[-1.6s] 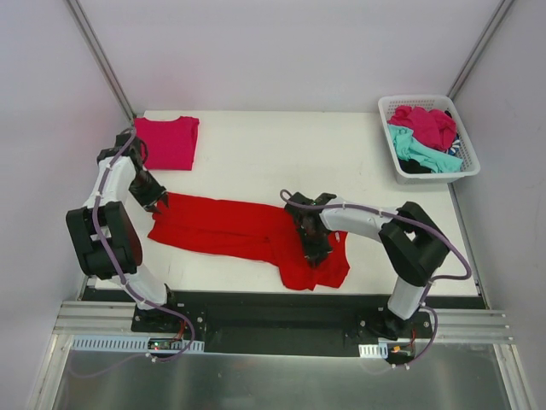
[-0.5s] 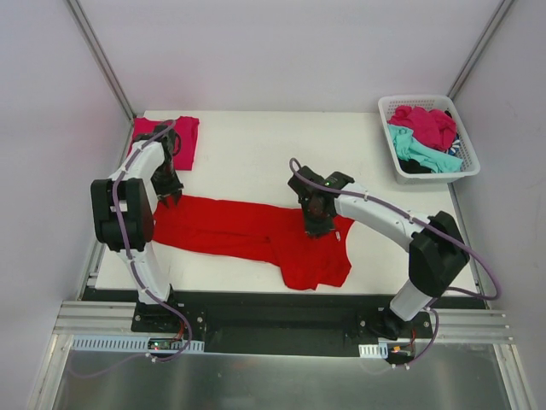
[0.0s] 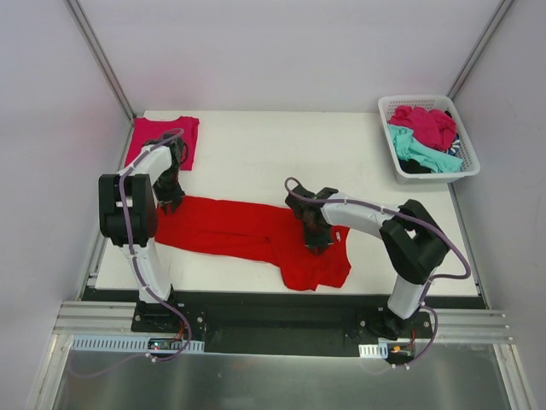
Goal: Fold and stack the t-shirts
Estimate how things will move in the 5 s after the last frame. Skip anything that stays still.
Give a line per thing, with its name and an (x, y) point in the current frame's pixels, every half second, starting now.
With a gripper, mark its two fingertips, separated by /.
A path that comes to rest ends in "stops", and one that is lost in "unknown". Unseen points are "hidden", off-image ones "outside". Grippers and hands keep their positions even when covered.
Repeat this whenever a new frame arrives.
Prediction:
red t-shirt: (260, 237) (261, 237) (262, 237) (263, 235) (264, 225) (267, 225) (271, 227) (275, 228) (280, 228) stops
robot's left gripper: (165, 213)/(170, 212) (172, 217)/(177, 216) (177, 218)/(183, 216) (179, 222)/(186, 219) (182, 238)/(190, 234) (197, 259)/(206, 256) (234, 280)/(243, 280) (264, 284)/(273, 286) (265, 300)/(274, 301) (259, 264)/(269, 265) (229, 227)/(239, 226)
robot's right gripper: (315, 252)/(318, 251) (313, 245)/(317, 245) (316, 247)/(319, 247) (311, 242)/(315, 243) (317, 215)/(321, 216) (310, 194)/(314, 195) (302, 182)/(306, 183) (286, 186)/(290, 187) (300, 180)/(304, 182) (293, 182)/(297, 182) (320, 205)/(325, 205)

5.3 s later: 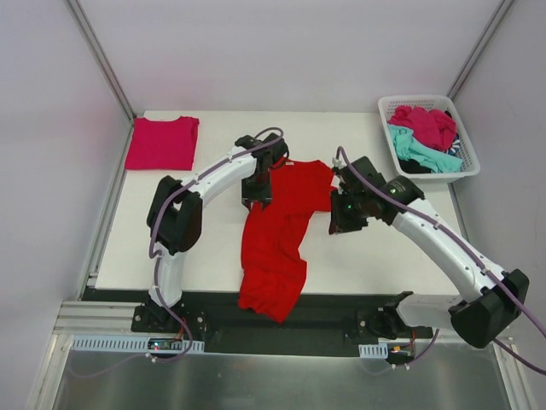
red t-shirt: (282, 228) (282, 228) (282, 228) (282, 228) (276, 225) (268, 221) stops
robot's left gripper: (250, 208)/(259, 208) (254, 182)/(263, 181) (274, 177)/(284, 178) (264, 189)/(273, 191) (257, 188)/(266, 190) (233, 180)/(243, 180) (232, 152)/(243, 151) (173, 174)/(186, 169) (177, 203)/(190, 198) (178, 209)/(191, 205) (186, 219)/(199, 215)
robot's right gripper: (331, 231)/(335, 231) (314, 278)/(318, 276) (281, 288)/(284, 286) (278, 298)/(280, 297) (278, 291)/(280, 290) (292, 278)/(294, 276) (298, 263)/(301, 262) (285, 209)/(288, 208) (285, 204)/(289, 204) (287, 201)/(291, 202) (288, 230)/(291, 229)

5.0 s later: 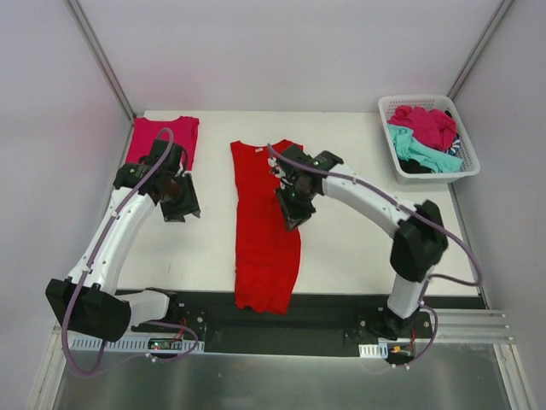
robot's left gripper: (186, 218)/(199, 214) (193, 238)/(206, 234) (182, 223)/(194, 218) (196, 230)/(208, 227) (218, 257)/(230, 255) (234, 268)/(244, 263) (245, 270)/(255, 264) (235, 286)/(245, 280) (228, 278)/(239, 274) (235, 260)/(247, 255) (233, 267)/(244, 262)
robot's right gripper: (288, 229)/(291, 228) (309, 265)/(312, 263) (298, 286)/(302, 283) (304, 277)/(307, 274) (297, 278)/(300, 277) (284, 280)/(287, 280) (286, 283)/(289, 282) (287, 282)/(290, 281) (298, 276)/(301, 276) (270, 271)/(273, 270) (267, 280)/(270, 279)

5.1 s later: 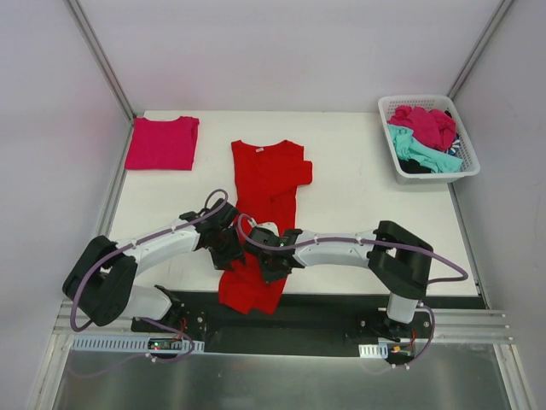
robot's left gripper: (233, 268)/(245, 263) (233, 268)/(244, 264) (235, 268)/(246, 263) (240, 271)/(252, 266) (248, 277)/(260, 272) (245, 278)/(257, 273) (228, 281)/(242, 281) (222, 288)/(236, 289) (213, 290)/(227, 291) (209, 292)/(232, 295) (205, 288)/(228, 288)
robot's right gripper: (268, 281)/(270, 280) (272, 280)/(274, 279) (278, 279)/(280, 279) (288, 280)/(291, 279) (294, 278)/(297, 278) (302, 281)/(305, 280) (304, 292)/(308, 290) (306, 304)/(311, 301) (312, 303)/(316, 301) (301, 320)/(305, 316) (301, 313)/(305, 309)

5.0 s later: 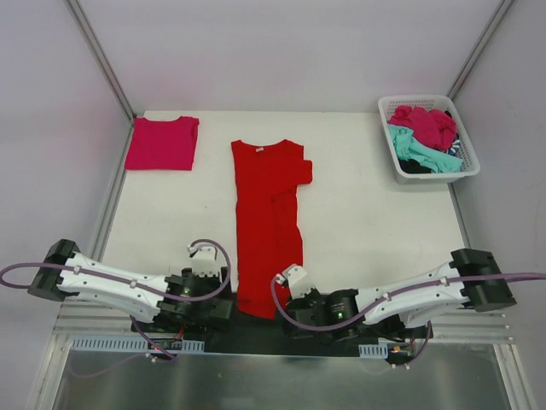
robot's left gripper: (205, 288)/(228, 288) (224, 294)/(243, 293) (227, 301)/(244, 300) (230, 301)/(248, 299) (233, 301)/(248, 300) (232, 303)/(247, 303) (235, 303)/(250, 302) (241, 304)/(251, 302) (244, 303)/(244, 303) (249, 300)/(250, 300) (248, 291)/(248, 291)
robot's right gripper: (302, 312)/(306, 309) (306, 308)/(310, 305) (299, 317)/(304, 315) (303, 309)/(309, 307) (301, 314)/(307, 312) (295, 314)/(300, 313) (291, 312)/(296, 310) (288, 309)/(292, 308) (290, 309)/(291, 308) (288, 309)/(289, 308) (297, 297)/(298, 296)

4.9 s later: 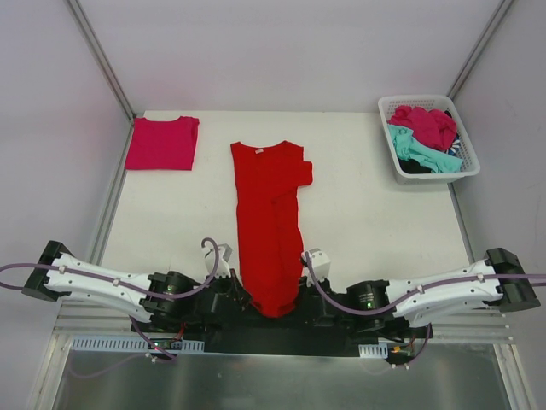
robot's left gripper: (251, 293)/(251, 293) (234, 275)/(235, 275) (237, 268)/(237, 268) (233, 288)/(234, 288) (242, 295)/(243, 294) (241, 302)/(242, 301) (244, 306)/(246, 305) (246, 307)/(253, 305) (242, 306)/(249, 305) (235, 312)/(242, 311) (240, 316)/(247, 314)
robot's right gripper: (294, 301)/(295, 300) (309, 275)/(310, 275) (298, 272)/(303, 270) (306, 295)/(314, 292) (299, 305)/(306, 303) (297, 308)/(304, 306) (293, 312)/(299, 310) stops

